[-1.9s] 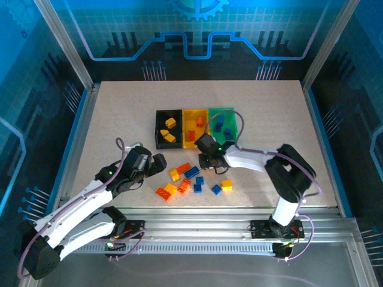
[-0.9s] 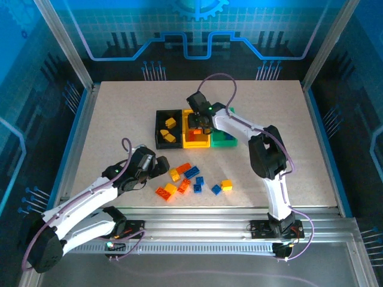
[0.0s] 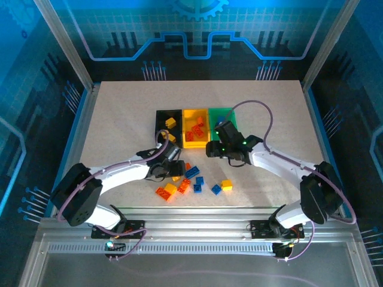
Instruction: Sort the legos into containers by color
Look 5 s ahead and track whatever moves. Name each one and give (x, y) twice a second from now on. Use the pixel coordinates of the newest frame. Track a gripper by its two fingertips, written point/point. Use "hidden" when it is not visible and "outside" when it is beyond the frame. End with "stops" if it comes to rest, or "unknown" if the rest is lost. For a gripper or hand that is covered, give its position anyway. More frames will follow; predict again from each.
yellow lego brick: (174, 175) hidden hidden hidden hidden hidden (167, 130) stops
orange lego brick: (183, 169) (178, 162) (176, 160) (175, 158) stops
robot's left gripper: (166, 171)/(181, 170) (164, 176)/(174, 175) (162, 175)/(168, 174) (163, 143)/(168, 142) (162, 125)/(169, 123) (164, 124)/(185, 120) (162, 158)/(183, 155) (152, 166)/(173, 162) (144, 169)/(165, 164) (142, 175)/(163, 170) (148, 177)/(168, 174)
robot's right gripper: (210, 149)/(224, 149) (216, 147)/(229, 148) (216, 146)/(229, 147) (218, 146)/(231, 148) (218, 148)/(231, 150) (221, 159)/(236, 161) (221, 179)/(236, 180) (224, 183)/(232, 183) (206, 147)/(213, 147) (169, 129)/(176, 128) (162, 124)/(175, 122)

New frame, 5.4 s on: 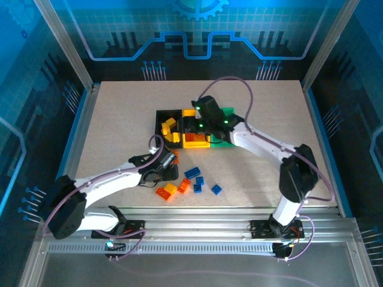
orange lego brick: (175, 157) hidden hidden hidden hidden hidden hidden hidden hidden (194, 124) (194, 124)
robot's left gripper: (155, 173)/(173, 172) (165, 161)/(179, 160) (171, 160)/(177, 160) (176, 154)/(182, 154) (192, 126)/(197, 126) (188, 126)/(206, 125) (178, 143)/(199, 142) (153, 163)/(174, 159) (147, 166)/(169, 162) (145, 168)/(166, 163) (143, 167)/(164, 162)
robot's right gripper: (181, 125)/(195, 125) (201, 130)/(215, 131) (207, 129)/(220, 129) (217, 133)/(230, 136) (224, 146)/(238, 149) (222, 166)/(236, 167) (211, 189)/(226, 184) (213, 191)/(222, 186) (214, 154)/(221, 153) (217, 122)/(225, 123) (210, 128)/(225, 130)

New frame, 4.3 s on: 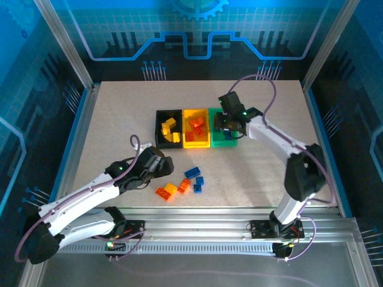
small blue lego brick: (197, 188) (197, 188) (197, 188) hidden hidden hidden hidden hidden (219, 132) (218, 134) hidden
robot's left gripper: (146, 168)/(168, 163) (143, 168)/(165, 163) (141, 170)/(162, 164) (140, 172)/(161, 166) (139, 172)/(160, 166) (139, 173)/(161, 167) (140, 174)/(160, 168) (140, 173)/(161, 166) (141, 174)/(161, 167) (144, 176)/(163, 169) (158, 184)/(177, 183)
robot's right gripper: (218, 122)/(225, 123) (212, 120)/(226, 122) (198, 166)/(213, 162) (192, 190)/(205, 184) (193, 188)/(203, 183) (194, 191)/(206, 185) (195, 189)/(203, 186) (211, 169)/(217, 167) (218, 124)/(225, 125) (213, 124)/(227, 125) (214, 145)/(228, 146)

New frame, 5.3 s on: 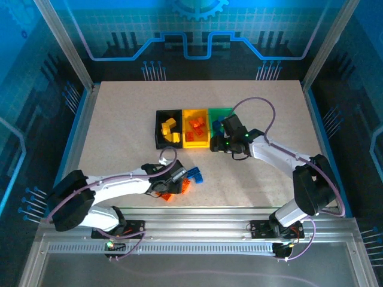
long blue lego brick: (191, 173) (191, 173) (191, 173) (191, 173) (191, 173) (191, 173) hidden hidden (221, 129) hidden (222, 131)
robot's left gripper: (161, 184)/(176, 185) (163, 184)/(172, 185) (162, 161)/(171, 161) (162, 121)/(170, 119) (159, 120)/(178, 114) (152, 143)/(172, 137) (144, 157)/(165, 149) (142, 160)/(162, 152) (142, 163)/(162, 155) (143, 164)/(163, 156) (140, 169)/(159, 160)
robot's right gripper: (214, 145)/(228, 146) (214, 144)/(228, 145) (216, 144)/(230, 145) (217, 148)/(231, 149) (203, 162)/(218, 160) (184, 172)/(202, 165) (187, 173)/(200, 167) (193, 150)/(205, 147) (216, 123)/(229, 124) (207, 132)/(225, 132) (191, 182)/(206, 175)

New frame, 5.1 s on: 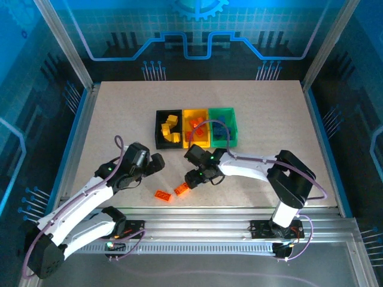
orange lego brick: (163, 196) (163, 196) (163, 196) (163, 196) (163, 196) (163, 196) (163, 196) (163, 192) (189, 142) (198, 131) (198, 134)
robot's left gripper: (139, 170)/(159, 161) (139, 171)/(158, 162) (139, 172)/(159, 163) (140, 172)/(159, 163) (137, 168)/(157, 159) (126, 158)/(145, 146) (124, 157)/(143, 145) (126, 158)/(144, 145) (129, 159)/(147, 147) (148, 166)/(167, 159) (167, 181)/(187, 186)
robot's right gripper: (191, 182)/(205, 175) (198, 179)/(204, 176) (220, 132)/(227, 132) (215, 117)/(231, 118) (184, 164)/(199, 155) (162, 202)/(171, 185) (163, 199)/(169, 188) (162, 193)/(165, 187) (186, 145)/(192, 142) (189, 122)/(200, 122) (194, 126)/(211, 126)

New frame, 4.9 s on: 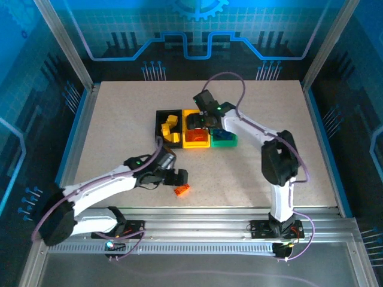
orange lego brick: (182, 189) hidden hidden hidden hidden hidden (189, 123) stops
robot's left gripper: (163, 177)/(183, 178) (174, 183)/(189, 191) (179, 185)/(185, 188) (186, 133)/(193, 133) (193, 117)/(200, 117) (186, 118)/(206, 116) (152, 124)/(174, 123) (117, 133)/(138, 130) (119, 135)/(140, 133) stops
robot's right gripper: (191, 124)/(208, 123) (202, 134)/(219, 134) (207, 131)/(224, 132) (219, 139)/(236, 142) (223, 145)/(240, 148) (224, 141)/(243, 145) (233, 137)/(254, 141) (237, 133)/(259, 134) (258, 127)/(280, 128) (250, 138)/(270, 137) (250, 136)/(270, 135)

